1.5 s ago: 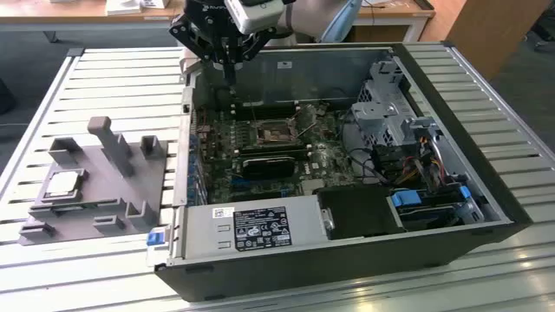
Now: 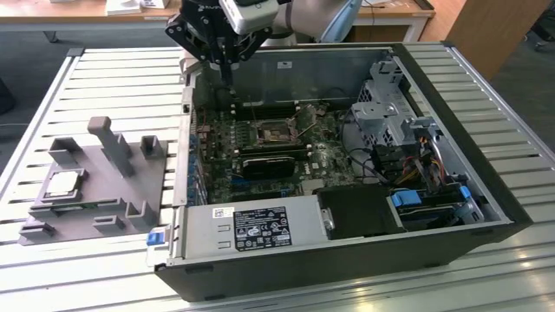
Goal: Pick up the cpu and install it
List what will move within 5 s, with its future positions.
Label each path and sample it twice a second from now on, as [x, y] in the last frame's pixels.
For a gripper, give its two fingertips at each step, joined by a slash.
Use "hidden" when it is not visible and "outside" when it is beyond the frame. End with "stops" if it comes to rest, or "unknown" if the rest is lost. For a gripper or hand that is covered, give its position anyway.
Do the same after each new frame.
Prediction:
gripper: [230, 96]/[230, 96] [225, 96]/[225, 96] [221, 97]/[220, 97] [217, 97]/[217, 97] [215, 98]/[214, 98] [212, 98]/[212, 98] [210, 98]/[210, 98] [208, 99]/[208, 99] [206, 99]/[206, 99] stops

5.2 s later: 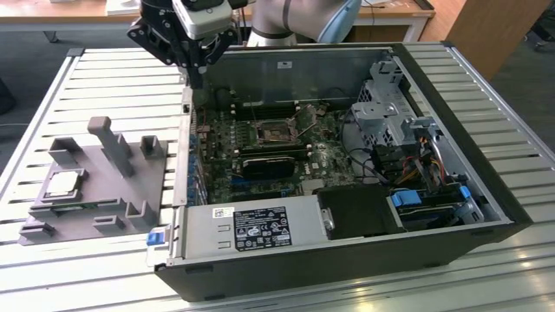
gripper: [202, 100]/[201, 100] [200, 100]/[200, 100] [198, 100]/[198, 100] [196, 101]/[196, 101] [195, 101]/[194, 101] [193, 101]/[192, 101] [191, 102]/[191, 102] [189, 102]/[189, 102] [187, 102]/[187, 102] stops

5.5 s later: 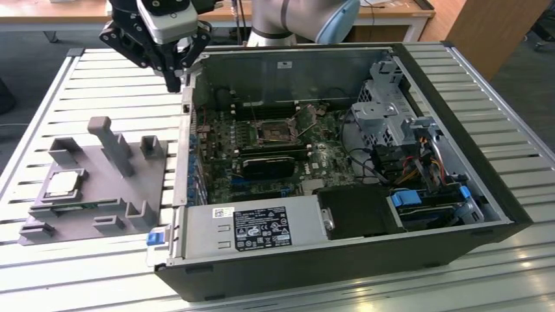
gripper: [181, 103]/[180, 103] [178, 103]/[178, 103] [176, 104]/[176, 104] [174, 104]/[174, 104] [172, 104]/[172, 104] [170, 105]/[170, 105] [168, 105]/[168, 105] [166, 105]/[165, 105] [163, 106]/[163, 106] stops

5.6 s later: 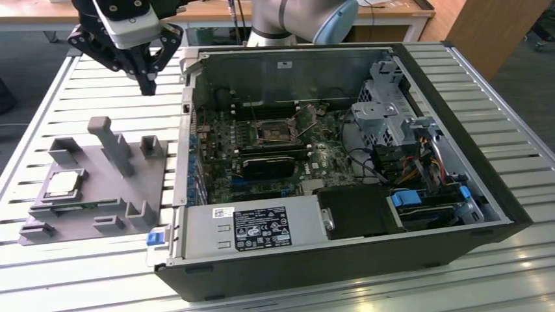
gripper: [157, 107]/[157, 107] [155, 107]/[155, 107] [153, 107]/[153, 107] [152, 108]/[151, 108] [150, 108]/[150, 108] [148, 108]/[148, 108] [146, 109]/[145, 109] [143, 109]/[143, 109] [141, 109]/[140, 109] stops

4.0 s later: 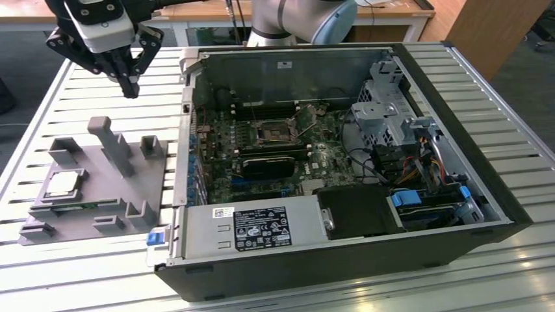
gripper: [141, 109]/[140, 109] [139, 110]/[138, 110] [136, 110]/[136, 110] [134, 110]/[134, 111] [132, 111]/[131, 111] [130, 111]/[129, 111] [128, 112]/[127, 112] [125, 112]/[125, 112] [123, 113]/[123, 113] [121, 113]/[121, 113] [119, 113]/[118, 113]

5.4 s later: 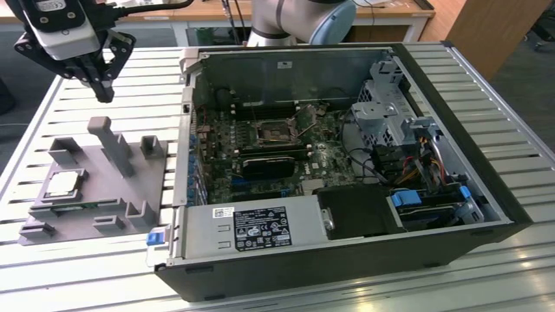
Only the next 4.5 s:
gripper: [117, 114]/[117, 114] [115, 114]/[114, 114] [110, 115]/[110, 115] [104, 115]/[103, 115] [97, 116]/[97, 116] [92, 117]/[91, 117] [87, 118]/[86, 118] [85, 121]/[84, 121] [81, 123]/[81, 123] [72, 125]/[72, 125]

